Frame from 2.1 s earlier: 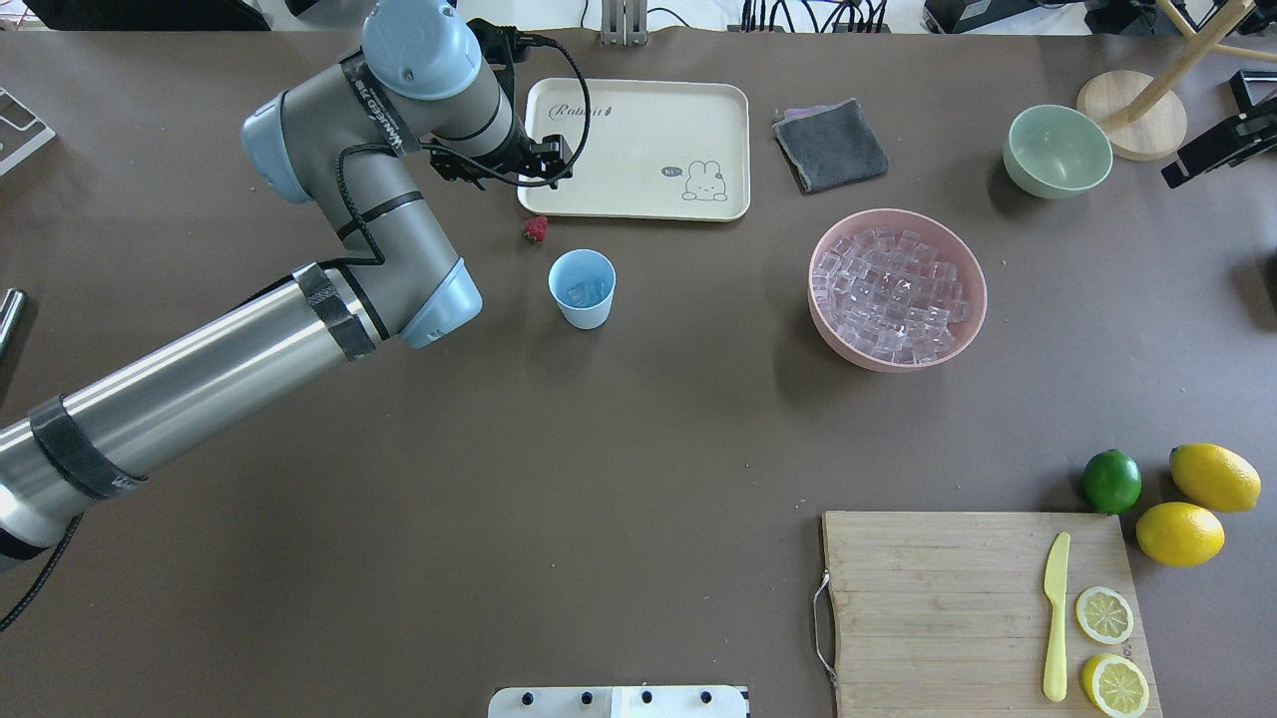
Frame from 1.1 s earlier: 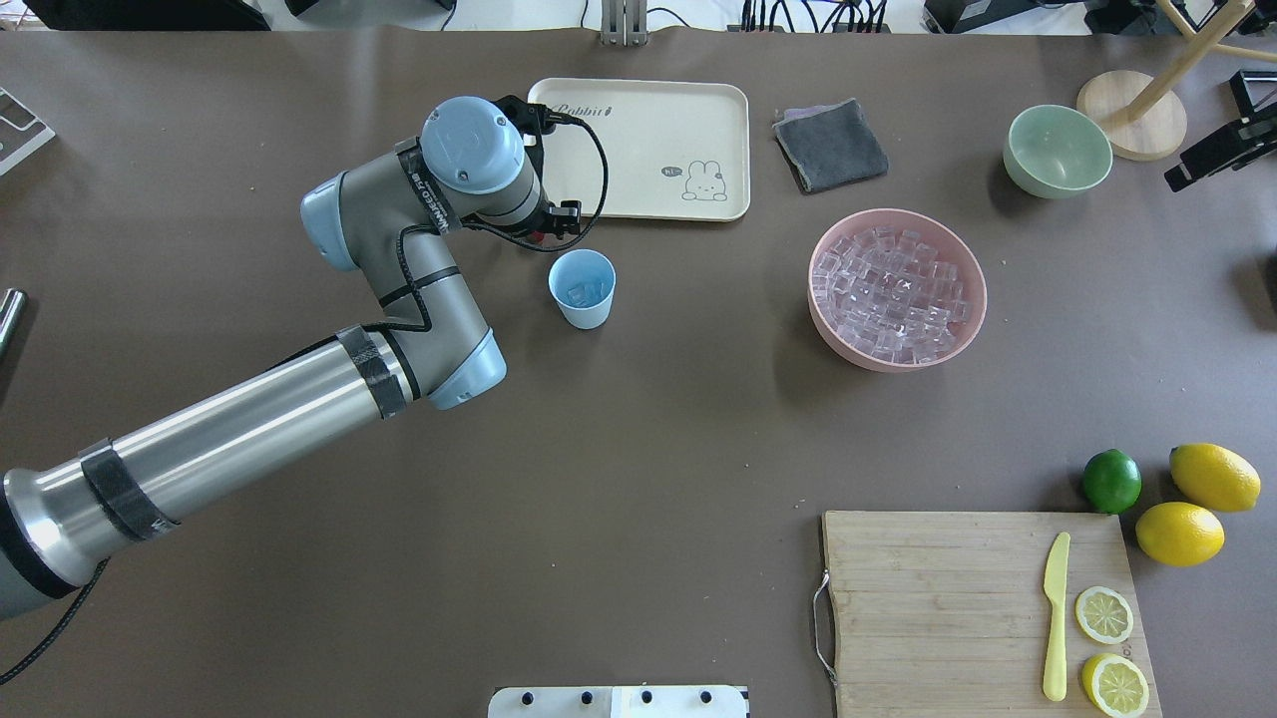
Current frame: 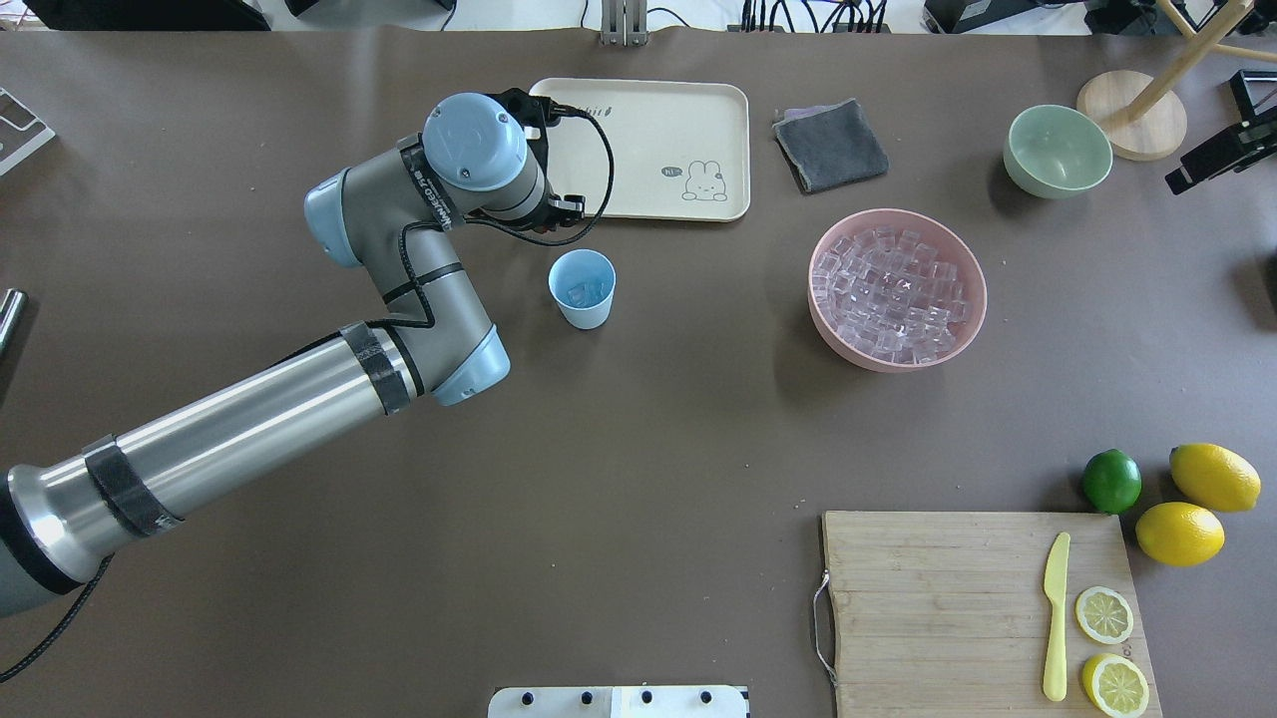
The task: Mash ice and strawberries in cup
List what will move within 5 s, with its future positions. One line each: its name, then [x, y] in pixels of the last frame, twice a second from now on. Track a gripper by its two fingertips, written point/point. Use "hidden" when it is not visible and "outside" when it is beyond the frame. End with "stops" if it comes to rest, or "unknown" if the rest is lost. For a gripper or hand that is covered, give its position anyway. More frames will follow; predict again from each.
red strawberry: hidden [555, 214] [565, 261] [576, 288] [575, 267] [575, 276] [577, 295] stops
robot's left gripper: [533, 224]/[556, 225] [543, 185]/[568, 184] [548, 261]/[576, 258] [563, 286]/[590, 284] [567, 268]/[593, 265] [563, 268]/[602, 265] [453, 215]/[521, 202] [175, 148]/[243, 134] outside/[57, 183] outside/[15, 236] outside/[20, 254]
robot's right gripper: [1175, 184]/[1232, 163] [1172, 185]/[1229, 164] [1170, 183]/[1227, 161] [1174, 183]/[1231, 162] [1173, 183]/[1231, 161] [1173, 183]/[1231, 161] [1173, 183]/[1231, 161] [1167, 179]/[1224, 156] [1159, 175]/[1217, 150] stops

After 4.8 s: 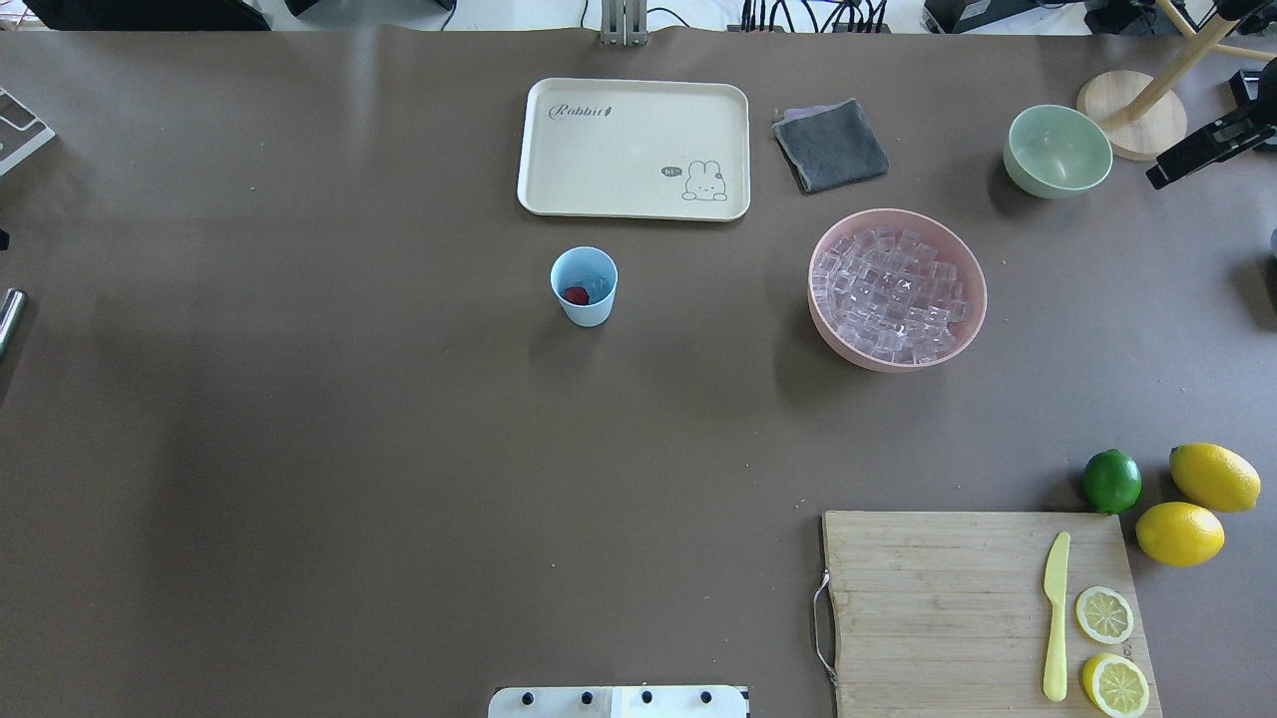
steel muddler with black tip: [0, 349] [0, 349] [0, 349] [0, 351] [5, 358] [32, 323] [98, 223] [190, 131] [356, 124] [496, 144] [542, 132]
robot's left gripper: outside/[15, 248] outside/[38, 284] outside/[41, 326] [5, 333]/[45, 332] [18, 331]/[40, 330] [34, 301]/[56, 302] [90, 192]/[112, 191] [185, 69]/[207, 65] [325, 52]/[348, 46] [477, 86]/[502, 80] [522, 73]/[548, 66]
robot's right gripper: [1155, 178]/[1221, 148] [1145, 169]/[1212, 136] [1143, 174]/[1212, 140] [1146, 178]/[1216, 144] [1148, 177]/[1220, 143] [1150, 179]/[1223, 144] [1148, 181]/[1221, 146] [1136, 182]/[1209, 147] [1129, 193]/[1201, 157] [1120, 200]/[1191, 165] [1118, 206]/[1189, 170]

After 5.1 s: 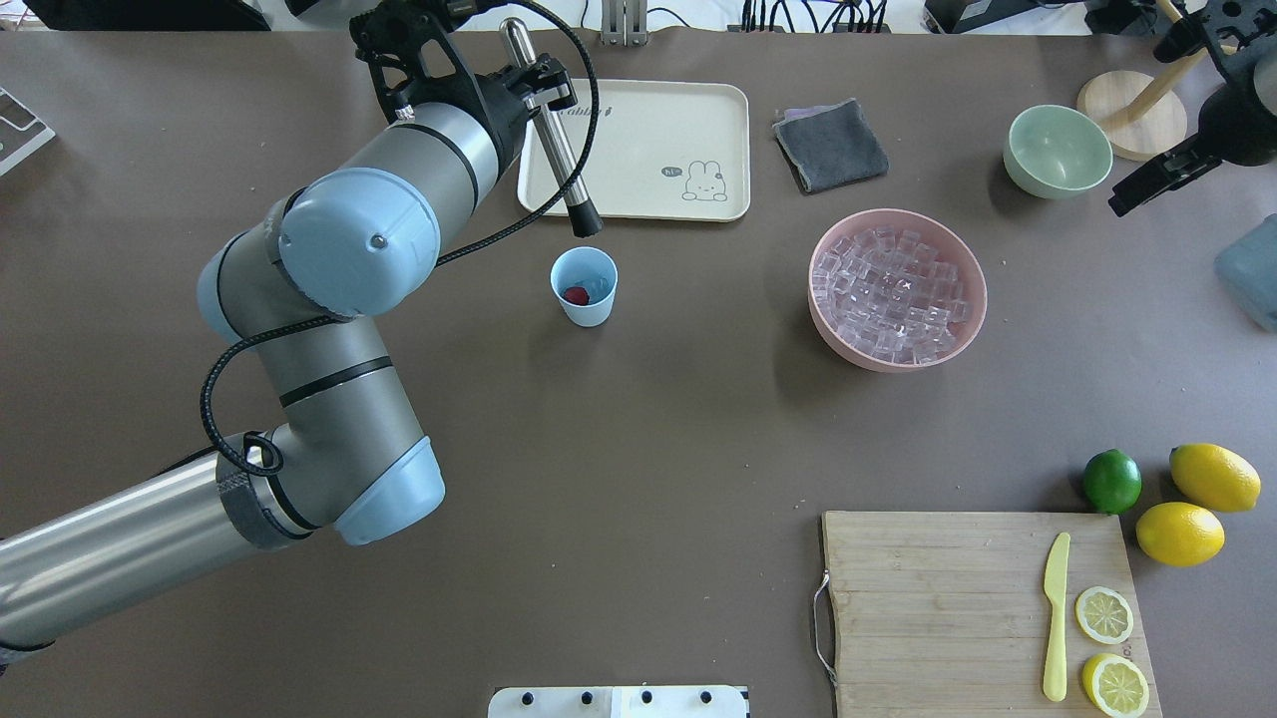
steel muddler with black tip: [553, 130] [556, 162] [564, 194] [563, 207] [563, 208] [563, 210] [563, 211] [533, 145] [400, 104] [232, 144] [78, 229]
robot's left gripper: [522, 75]/[548, 69] [530, 111]/[554, 106] [537, 140]/[561, 136] [536, 156]/[559, 152] [539, 127]/[564, 124] [531, 129]/[556, 126] [538, 152]/[561, 150] [520, 83]/[545, 79] [384, 37]/[407, 32] [210, 105]/[232, 102] [67, 194]/[90, 195]

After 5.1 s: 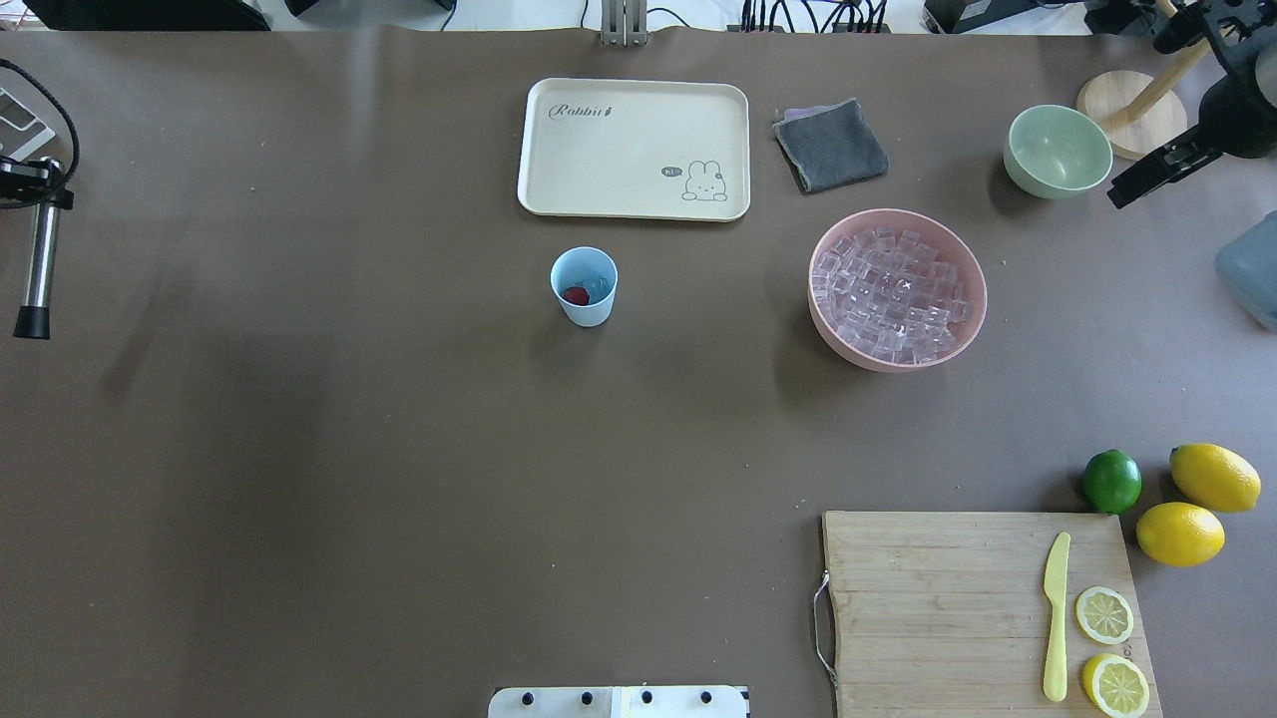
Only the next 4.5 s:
steel muddler with black tip: [42, 249] [40, 294] [38, 335] stops
robot's left gripper: [48, 211]/[71, 213] [43, 273]/[65, 277] [40, 273]/[79, 281] outside outside outside outside outside outside outside
robot's right gripper: [1118, 197]/[1189, 160] [1118, 193]/[1191, 155] [1118, 187]/[1192, 147] [1121, 192]/[1194, 154] [1138, 216]/[1210, 181] [1144, 220]/[1217, 185] [1142, 220]/[1214, 186] [1146, 226]/[1218, 193] [1221, 214]/outside [1273, 215]/outside

